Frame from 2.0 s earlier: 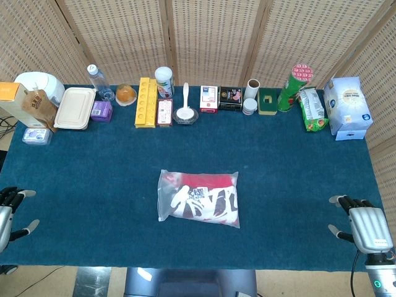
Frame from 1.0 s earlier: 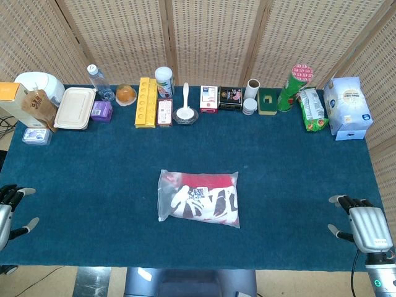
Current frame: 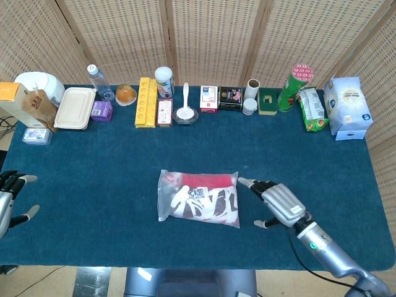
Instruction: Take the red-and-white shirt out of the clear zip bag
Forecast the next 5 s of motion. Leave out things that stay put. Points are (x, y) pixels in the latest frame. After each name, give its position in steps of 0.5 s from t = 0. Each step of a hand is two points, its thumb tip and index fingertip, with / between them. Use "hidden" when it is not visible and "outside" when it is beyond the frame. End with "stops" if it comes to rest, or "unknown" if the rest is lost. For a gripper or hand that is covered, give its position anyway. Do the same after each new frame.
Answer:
clear zip bag: (199, 198) (199, 198) (198, 198) (197, 198) (190, 202) (188, 209) (185, 223) stops
red-and-white shirt: (202, 198) (202, 198) (201, 198) (200, 199) (193, 203) (192, 211) (189, 225) stops
left robot hand: (38, 206)/(37, 178) (38, 203)/(36, 175) (35, 202)/(33, 175) (35, 205)/(33, 177) (38, 204)/(37, 177) (54, 197)/(58, 169) (88, 198)/(97, 171) (130, 206)/(130, 182) (148, 202)/(148, 185) (153, 200)/(153, 183) (150, 198)/(150, 180)
right robot hand: (254, 222)/(238, 179) (233, 220)/(209, 180) (221, 213)/(199, 177) (213, 210)/(196, 184) (206, 211)/(192, 188) (209, 216)/(194, 194) (209, 231)/(191, 207) (207, 233)/(187, 209) (207, 233)/(188, 209) (209, 233)/(189, 209) (210, 231)/(190, 207)

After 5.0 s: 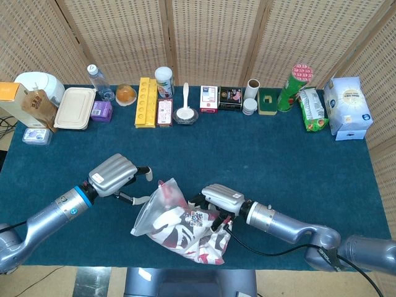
clear zip bag: (183, 223) (180, 226) (180, 224) (181, 222) (185, 217) (192, 209) (199, 205) (204, 204) stops
red-and-white shirt: (187, 225) (184, 228) (184, 225) (185, 223) (189, 219) (196, 211) (202, 207) (208, 205) stops
left robot hand: (150, 198)/(150, 180) (155, 205)/(164, 183) (152, 207)/(168, 187) (153, 206)/(170, 188) (155, 201)/(169, 184) (162, 197)/(170, 181) (170, 196)/(174, 182) (175, 194)/(178, 182) (175, 191)/(179, 179) stops
right robot hand: (210, 231)/(190, 207) (209, 233)/(188, 209) (209, 230)/(189, 206) (210, 228)/(190, 203) (212, 223)/(193, 199) (217, 215)/(201, 193) (226, 210)/(208, 187) (237, 204)/(220, 171) (250, 198)/(239, 161) (264, 203)/(251, 174) (263, 218)/(247, 200)

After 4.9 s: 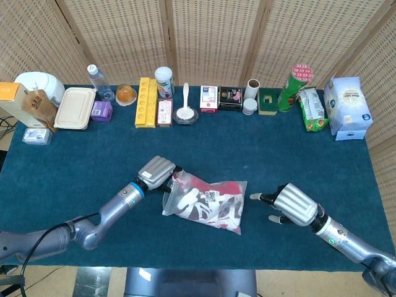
clear zip bag: (204, 202) (204, 202) (205, 203) (206, 204) (206, 204) (206, 204) (208, 204) (211, 202) (220, 196) (234, 189) (251, 183)
red-and-white shirt: (207, 203) (207, 203) (208, 204) (210, 204) (210, 205) (210, 204) (210, 204) (207, 201) (199, 196) (190, 187) (183, 180)
left robot hand: (174, 189)/(177, 178) (174, 190)/(178, 179) (175, 191)/(179, 181) (176, 194)/(180, 183) (176, 195)/(179, 184) (175, 194)/(178, 184) (173, 192)/(176, 182) (166, 189)/(169, 178) (157, 183)/(160, 171) (149, 173)/(150, 162) (144, 165)/(145, 155)
right robot hand: (269, 218)/(250, 197) (243, 220)/(235, 215) (241, 223)/(234, 218) (236, 227)/(229, 222) (233, 229)/(226, 224) (234, 229)/(228, 225) (237, 229)/(232, 226) (244, 225)/(239, 222) (255, 218)/(250, 215) (271, 210)/(266, 207) (288, 206)/(283, 202)

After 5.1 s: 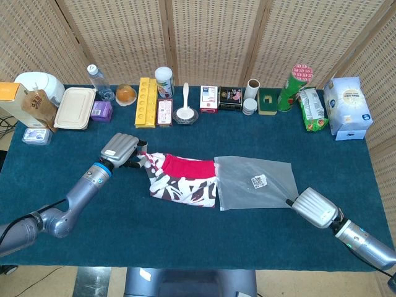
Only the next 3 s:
clear zip bag: (255, 183) (267, 185) (264, 187) stops
left robot hand: (143, 164)/(145, 153) (144, 164)/(145, 153) (140, 171)/(148, 139) (113, 171)/(116, 137) (74, 192)/(71, 159) (49, 208)/(42, 182) (49, 207)/(41, 181)
right robot hand: (291, 205)/(286, 201) (302, 207)/(296, 202) (298, 217)/(286, 192) (303, 202)/(301, 175) (333, 193)/(344, 184) (353, 207)/(366, 200) (356, 212)/(369, 204)

